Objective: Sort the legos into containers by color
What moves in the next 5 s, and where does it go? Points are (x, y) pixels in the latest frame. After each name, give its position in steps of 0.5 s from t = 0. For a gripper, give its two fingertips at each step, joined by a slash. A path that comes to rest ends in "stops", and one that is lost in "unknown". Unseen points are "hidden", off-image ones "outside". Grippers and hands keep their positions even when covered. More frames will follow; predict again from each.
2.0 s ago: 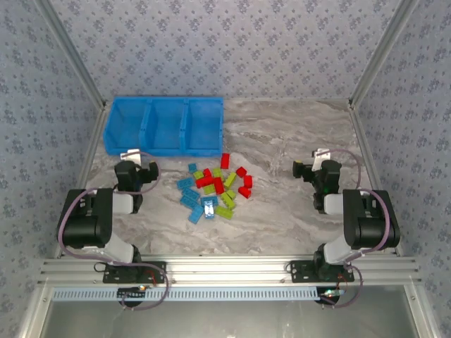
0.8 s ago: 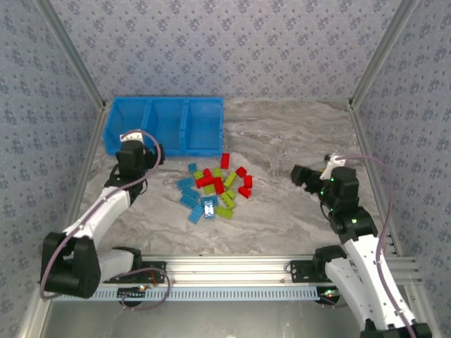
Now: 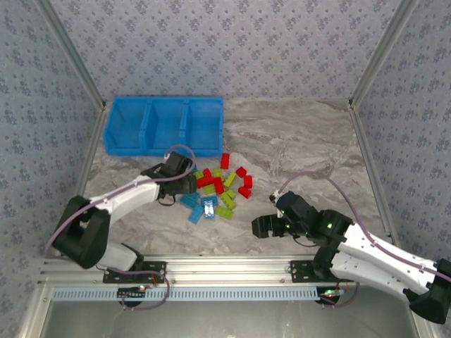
red small brick: (245, 192) (245, 192) (245, 192) (245, 192) (245, 192) (245, 192) (245, 192) hidden hidden (230, 148) hidden
robot's left gripper: (171, 185)/(190, 184) (175, 180)/(194, 178) (183, 180)/(195, 178) (174, 174)/(185, 172) (120, 127)/(129, 120) (117, 130)/(130, 119) (135, 121)/(151, 111) (169, 160)/(190, 174) (187, 183)/(199, 206) (162, 167)/(184, 185) (154, 164)/(178, 180)
robot's right gripper: (254, 226)/(274, 223) (256, 226)/(276, 224) (256, 225)/(276, 224) (257, 221)/(276, 220) (255, 215)/(275, 214) (259, 214)/(278, 214) (253, 205)/(274, 205) (241, 192)/(256, 191) (241, 191)/(246, 190) (227, 148)/(232, 147) (203, 128)/(207, 127)

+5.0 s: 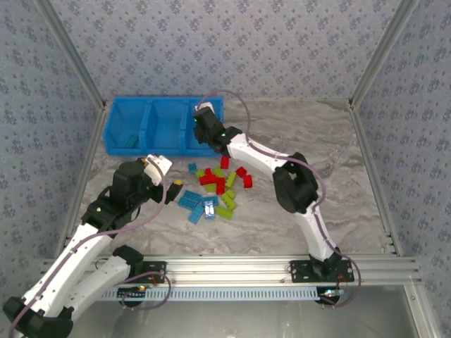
green long brick: (228, 201) (228, 201) (228, 201) hidden hidden hidden hidden hidden hidden (161, 132) (161, 132)
robot's left gripper: (154, 164)/(178, 180) (153, 164)/(177, 179) (151, 165)/(178, 171) (215, 199)/(232, 195) (224, 204)/(236, 200) (227, 203)/(232, 202) (186, 145)/(191, 143) (161, 128)/(169, 126) (168, 128)/(177, 125) (197, 169)/(207, 182) (198, 179)/(206, 203)
robot's right gripper: (203, 127)/(207, 126) (201, 134)/(210, 130) (233, 171)/(248, 164) (261, 208)/(277, 206) (266, 209)/(282, 208) (266, 209)/(283, 209) (267, 208)/(283, 209) (269, 210)/(285, 211) (263, 203)/(280, 204) (244, 185)/(261, 185) (246, 183)/(252, 182)

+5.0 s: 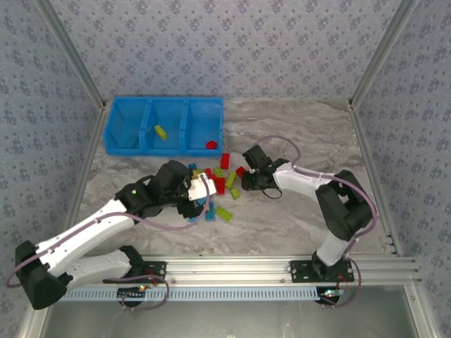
robot's left gripper: (198, 179)/(206, 204) (163, 151)/(181, 162) (164, 151)/(182, 162) (165, 152)/(183, 163) (170, 169)/(187, 164) (176, 207)/(188, 195) (178, 213)/(189, 202) (173, 216)/(180, 210) (141, 147)/(148, 141) (120, 124)/(127, 119) (123, 130)/(132, 121)
robot's right gripper: (246, 183)/(252, 183) (219, 136)/(226, 134) (201, 133)/(210, 130) (210, 137)/(221, 133) (245, 184)/(264, 177) (245, 192)/(264, 186) (247, 192)/(266, 187) (247, 193)/(266, 188) (234, 194)/(252, 188) (249, 192)/(267, 187) (250, 193)/(269, 190)

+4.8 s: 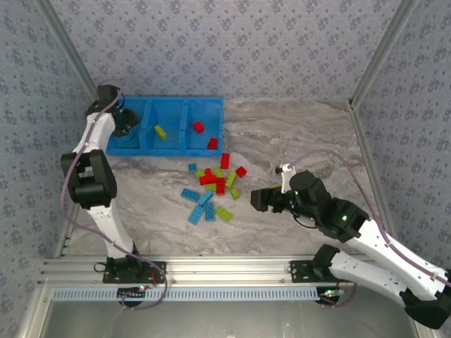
red small brick: (241, 172) (241, 172) (241, 172) (241, 172) (236, 160) (230, 144) (223, 141) (217, 138) (211, 134) stops
robot's left gripper: (125, 129)/(134, 122) (156, 129)/(170, 126) (193, 179)/(203, 203) (194, 179)/(203, 205) (194, 180)/(204, 206) (177, 167)/(194, 190) (162, 160)/(183, 181) (147, 154)/(173, 168) (152, 175)/(171, 161) (178, 207)/(190, 190) (183, 203)/(194, 191)
robot's right gripper: (251, 193)/(270, 189) (246, 191)/(266, 189) (239, 164)/(258, 169) (237, 165)/(251, 171) (250, 176)/(257, 179) (224, 144)/(232, 143) (203, 127)/(214, 123) (215, 136)/(231, 130) (256, 180)/(277, 172) (252, 191)/(273, 186) (257, 189)/(279, 184)

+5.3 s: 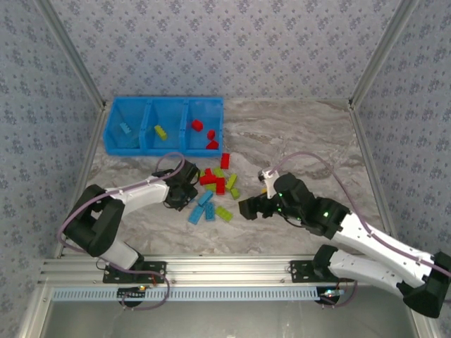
blue long brick: (189, 196) hidden hidden hidden (128, 121) stops
green small brick: (235, 193) (235, 193) (235, 193) (235, 193) hidden (235, 193) (235, 193) (235, 193) (235, 193) (240, 193) (251, 193)
robot's left gripper: (183, 203)/(190, 195) (176, 195)/(180, 191) (123, 126)/(125, 122) (129, 131)/(135, 124) (166, 133)/(177, 132) (194, 184)/(200, 195) (192, 182)/(198, 194) (191, 182)/(197, 194) (185, 176)/(193, 190) (182, 172)/(194, 192) (181, 171)/(195, 193)
robot's right gripper: (240, 202)/(262, 192) (229, 212)/(249, 198) (229, 208)/(249, 196) (239, 206)/(260, 195) (236, 197)/(260, 192) (221, 187)/(238, 186) (211, 184)/(224, 184) (217, 182)/(222, 182) (211, 170)/(222, 169) (214, 189)/(225, 188) (218, 192)/(226, 190)

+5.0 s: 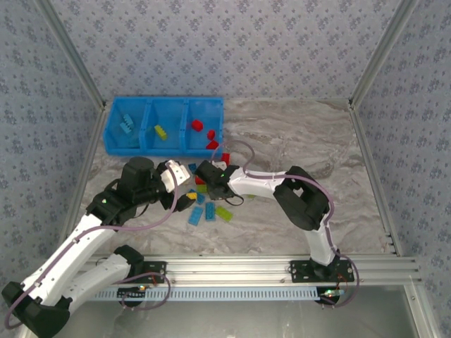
robot's left gripper: (181, 171)/(195, 193) (179, 169)/(194, 193) (158, 160)/(181, 179) (159, 159)/(182, 177) (157, 162)/(182, 160) (183, 204)/(197, 193) (189, 201)/(203, 190) (189, 201)/(198, 194) (181, 199)/(194, 190) (194, 198)/(200, 194) (190, 201)/(199, 196)
robot's right gripper: (217, 192)/(225, 190) (222, 187)/(228, 186) (203, 138)/(209, 136) (206, 134)/(215, 130) (230, 182)/(252, 166) (239, 201)/(261, 190) (240, 204)/(262, 194) (239, 203)/(262, 195) (237, 203)/(259, 195) (236, 207)/(257, 199) (234, 209)/(256, 201)

